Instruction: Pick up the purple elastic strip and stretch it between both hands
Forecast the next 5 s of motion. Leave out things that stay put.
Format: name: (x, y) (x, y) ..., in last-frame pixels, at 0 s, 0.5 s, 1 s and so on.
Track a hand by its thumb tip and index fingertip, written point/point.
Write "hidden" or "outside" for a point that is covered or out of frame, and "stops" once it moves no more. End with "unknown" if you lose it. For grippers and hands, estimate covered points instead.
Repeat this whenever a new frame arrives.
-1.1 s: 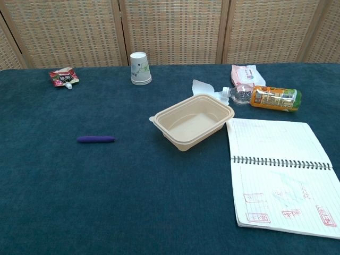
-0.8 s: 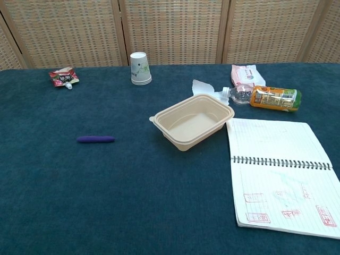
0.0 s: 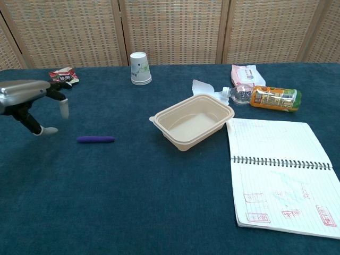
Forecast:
purple elastic strip: (96, 139) (96, 139) (96, 139) (96, 139) (95, 139) (94, 139) (92, 139) (83, 123) (82, 92) (122, 76) (160, 70)
left robot hand: (57, 130)/(66, 117) (74, 135)/(80, 124) (82, 141)/(86, 133) (88, 144)/(91, 136) (88, 142)/(90, 136) (87, 142)/(88, 137) (86, 141)/(87, 137) (76, 126)/(77, 122) (76, 101)/(76, 95) (118, 89)/(117, 81) (155, 84)/(154, 77)
right robot hand: outside outside outside outside outside outside outside outside outside (332, 88)/(322, 45) (290, 83)/(263, 47)

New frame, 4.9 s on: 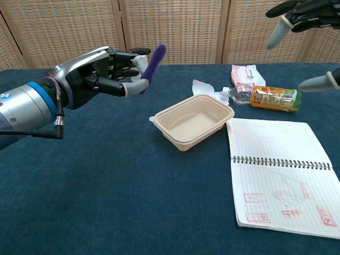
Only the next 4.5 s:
purple elastic strip: (152, 69) (186, 75) (200, 78) (204, 81) (204, 80) (203, 81) (203, 82) (202, 83) (200, 82) (193, 67)
left robot hand: (148, 82)/(147, 75) (180, 88)/(180, 81) (194, 92)/(193, 85) (197, 94)/(196, 87) (198, 93)/(196, 86) (199, 93)/(197, 86) (199, 94)/(197, 87) (199, 95)/(196, 88) (196, 93)/(194, 87) (159, 83)/(158, 79)
right robot hand: (299, 87)/(269, 48) (258, 69)/(240, 46) (236, 68)/(225, 55) (225, 66)/(218, 59) (221, 68)/(216, 60) (215, 70)/(210, 64) (211, 71)/(207, 65) (209, 72)/(206, 66) (208, 72)/(206, 66) (233, 53)/(230, 48)

